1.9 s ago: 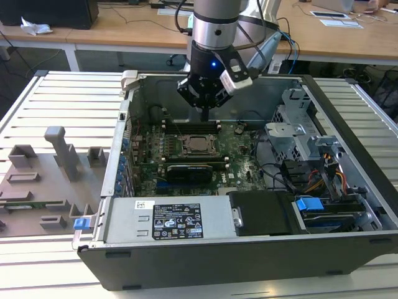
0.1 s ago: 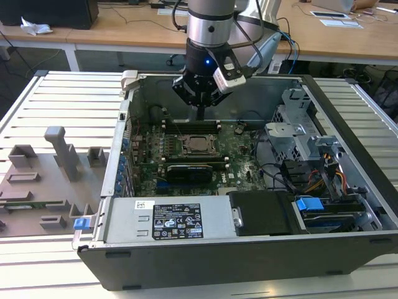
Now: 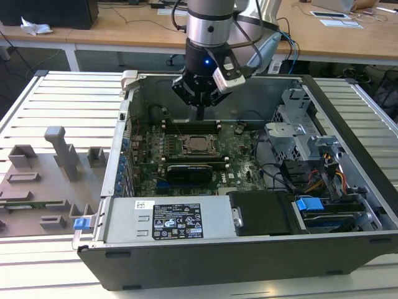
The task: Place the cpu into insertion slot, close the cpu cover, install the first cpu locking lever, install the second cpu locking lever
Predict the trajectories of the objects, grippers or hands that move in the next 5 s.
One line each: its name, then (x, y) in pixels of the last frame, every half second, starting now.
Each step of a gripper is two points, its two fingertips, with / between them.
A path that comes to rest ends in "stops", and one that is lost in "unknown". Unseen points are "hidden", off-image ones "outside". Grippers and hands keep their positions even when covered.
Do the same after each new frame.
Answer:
gripper: (200, 119)/(200, 119) (197, 119)/(197, 119) (193, 119)/(193, 119) (190, 119)/(189, 119) (187, 119)/(187, 119) (184, 119)/(184, 119) (181, 119)/(181, 119) (179, 119)/(178, 119) (175, 119)/(175, 119) (173, 119)/(173, 119) (172, 118)/(171, 118)

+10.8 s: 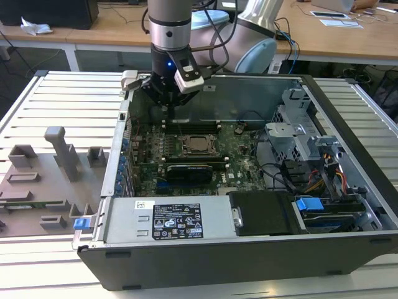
metal CPU locking lever: (178, 126) (180, 126) (182, 125) (187, 127) (195, 130) stops
gripper: (172, 118)/(171, 118) (175, 118)/(175, 118) (178, 118)/(178, 118) (182, 118)/(181, 118) (185, 118)/(185, 118) stops

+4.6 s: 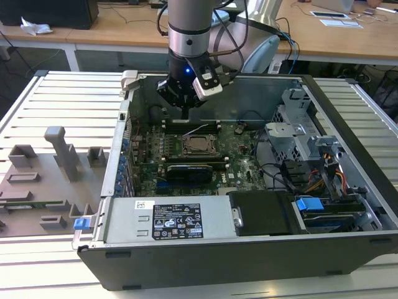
gripper: (185, 118)/(185, 118) (185, 120)/(185, 120) (185, 122)/(185, 122) (185, 124)/(185, 124) (185, 125)/(185, 125) (185, 126)/(185, 126) (185, 127)/(185, 127) (185, 128)/(185, 128) (185, 129)/(185, 129) stops

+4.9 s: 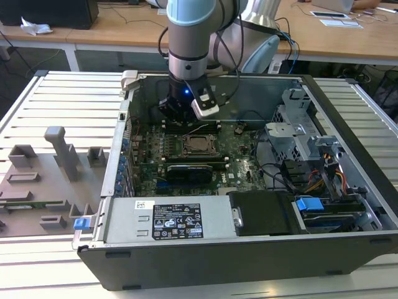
gripper: (185, 132)/(184, 132) (187, 132)/(187, 132) (192, 132)/(192, 132) (197, 132)/(197, 132) (200, 133)/(200, 133) (201, 133)/(201, 133) (201, 133)/(201, 133) (201, 130)/(201, 130) (201, 133)/(201, 133) (202, 138)/(202, 138) (202, 140)/(202, 140)

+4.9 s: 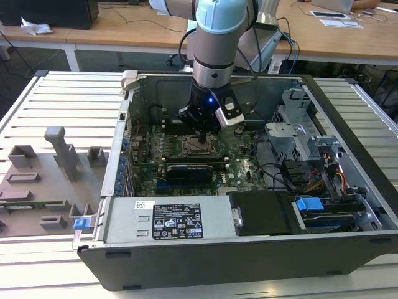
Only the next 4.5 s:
gripper: (202, 140)/(202, 140) (202, 140)/(202, 140) (202, 139)/(202, 139) (203, 137)/(202, 137) (203, 136)/(203, 136) (203, 135)/(203, 135) (203, 135)/(203, 135) (203, 133)/(203, 133) stops

